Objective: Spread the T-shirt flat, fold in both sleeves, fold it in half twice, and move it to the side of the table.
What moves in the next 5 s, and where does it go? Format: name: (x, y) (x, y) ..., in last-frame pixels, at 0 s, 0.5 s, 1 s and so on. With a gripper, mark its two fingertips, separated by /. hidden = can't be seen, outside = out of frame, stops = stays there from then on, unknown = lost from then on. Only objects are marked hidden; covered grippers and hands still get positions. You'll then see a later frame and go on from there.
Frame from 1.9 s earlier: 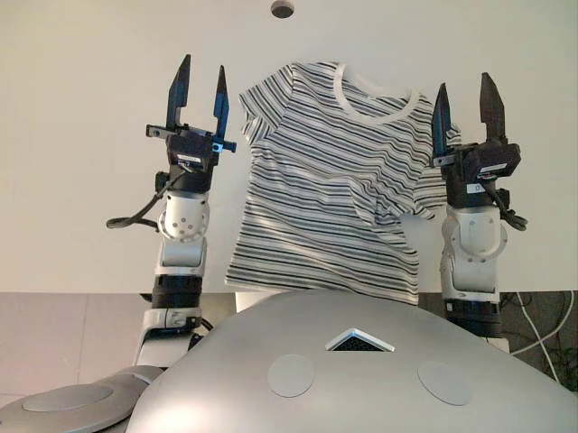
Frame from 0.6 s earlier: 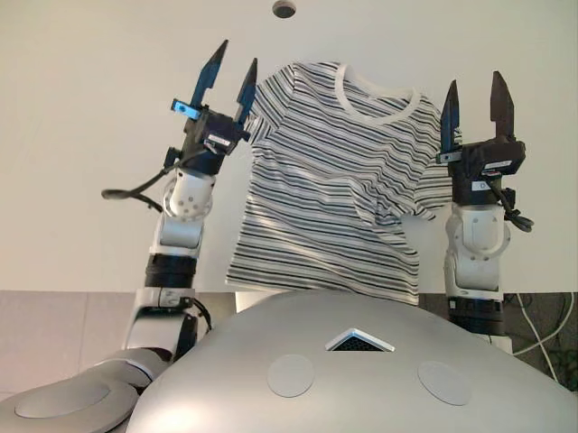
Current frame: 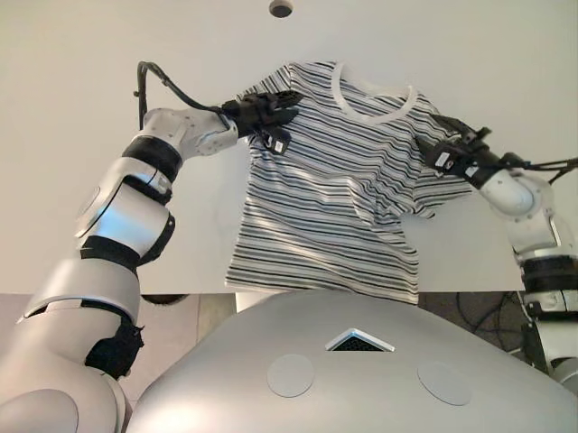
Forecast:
striped T-shirt: (338, 179) (301, 167) (305, 161) stops
left gripper: (303, 96)/(299, 112) (238, 83)/(240, 100) (230, 82)/(235, 100) (217, 91)/(222, 105) (204, 99)/(208, 110) (191, 107)/(195, 115) (189, 109)/(193, 114) (208, 86)/(213, 90) (205, 70)/(214, 77) (196, 57)/(208, 68) (195, 80)/(207, 94)
right gripper: (415, 137)/(430, 115) (379, 106)/(390, 84) (373, 77)/(379, 52) (427, 56)/(446, 36) (481, 36)/(512, 20) (535, 15)/(576, 5) (524, 21)/(576, 1) (500, 31)/(550, 10) (480, 59)/(512, 42) (460, 91)/(473, 80) (433, 113)/(433, 106)

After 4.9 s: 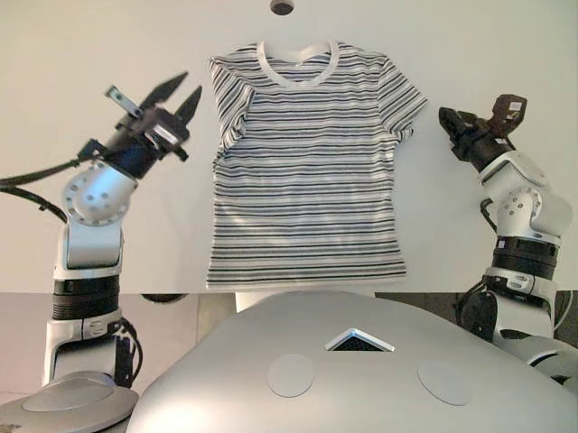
left gripper: (188, 71)/(201, 85) (222, 117)/(231, 130) (225, 117)/(235, 129) (229, 117)/(239, 128) (233, 113)/(242, 125) (226, 135)/(233, 148) (220, 247)/(221, 257) (228, 257)/(227, 266) (234, 266)/(232, 272) (237, 264)/(235, 269) (234, 258)/(232, 262)
right gripper: (441, 115)/(441, 108) (403, 102)/(404, 95) (411, 92)/(412, 85) (405, 87)/(407, 81) (352, 104)/(357, 99) (358, 152)/(364, 144) (427, 240)/(431, 230) (411, 254)/(412, 239) (397, 266)/(395, 247) (394, 266)/(389, 253) (401, 261)/(398, 256)

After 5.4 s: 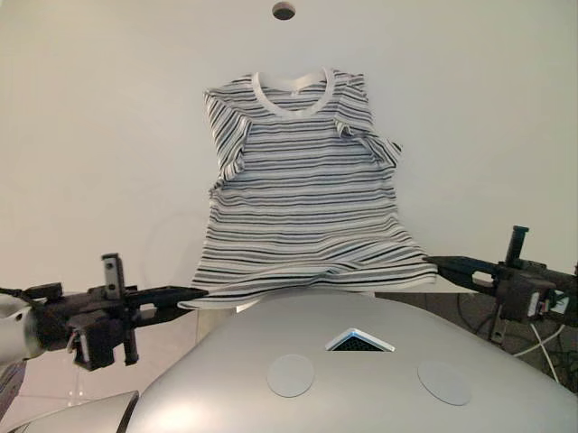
striped T-shirt: (303, 192) (305, 166) (307, 140) (307, 134) (307, 134) (378, 120) (426, 110) (391, 125) (392, 140) (392, 140) (384, 143)
left gripper: (208, 292)/(204, 296) (210, 207)/(208, 212) (212, 122)/(212, 128) (186, 67)/(206, 71) (152, 19)/(199, 21) (158, 1)/(206, 15) (196, 8)/(232, 36) (258, 79)/(274, 106) (310, 168)/(305, 191) (318, 164)/(311, 183) (310, 177)/(306, 186)
right gripper: (430, 267)/(424, 259) (411, 178)/(407, 169) (391, 88)/(391, 80) (369, 68)/(374, 55) (345, 66)/(356, 47) (407, 88)/(414, 72) (444, 127)/(444, 115) (389, 160)/(389, 142) (382, 171)/(383, 147) (383, 164)/(386, 139) (389, 178)/(395, 154)

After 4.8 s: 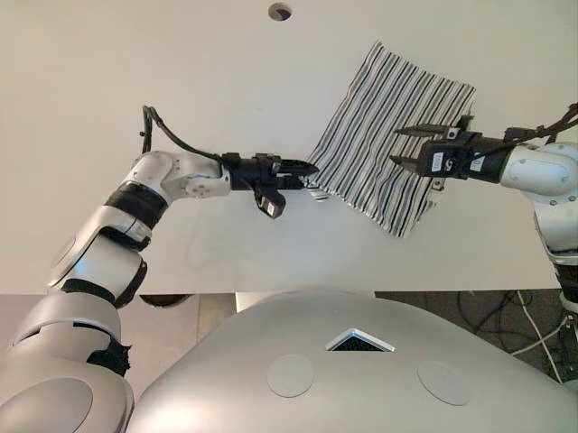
striped T-shirt: (392, 140) (373, 149) (365, 156) (361, 160) (359, 159) (359, 159) (359, 160) (356, 169) (353, 177) (354, 173) (356, 170)
left gripper: (319, 170)/(313, 181) (297, 187)/(294, 193) (289, 199)/(286, 205) (286, 209)/(283, 214) (286, 210)/(284, 216) (286, 211)/(283, 216) (285, 205)/(282, 211) (282, 177)/(279, 184) (279, 148)/(276, 157) (264, 113)/(273, 136) (241, 58)/(271, 95)
right gripper: (389, 157)/(394, 132) (389, 209)/(398, 188) (385, 241)/(388, 210) (380, 261)/(377, 219) (372, 251)/(368, 210) (374, 248)/(369, 224) (379, 238)/(373, 228) (394, 203)/(389, 192) (410, 168)/(406, 155) (434, 114)/(441, 101) (396, 104)/(407, 88)

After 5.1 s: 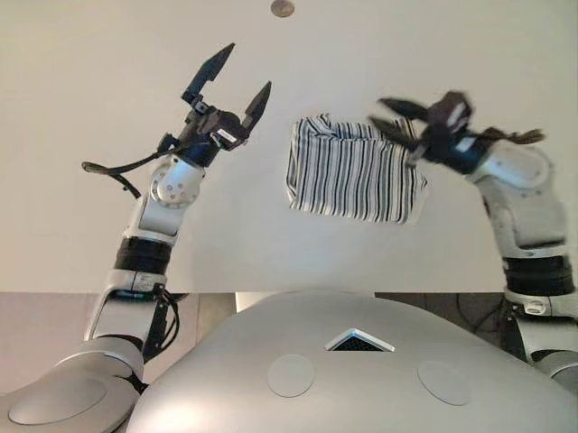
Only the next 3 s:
striped T-shirt: (356, 170) (406, 124) (460, 94) (496, 96) (503, 97) stops
left gripper: (235, 42)/(270, 81) (232, 37)/(276, 78) (201, 30)/(257, 64) (146, 10)/(220, 32) (157, 40)/(221, 52) (164, 37)/(227, 49) (166, 35)/(229, 47)
right gripper: (368, 117)/(378, 99) (396, 118)/(406, 107) (428, 59)/(445, 51) (408, 16)/(432, 9) (384, 39)/(417, 27) (374, 51)/(416, 35) (377, 49)/(420, 32)

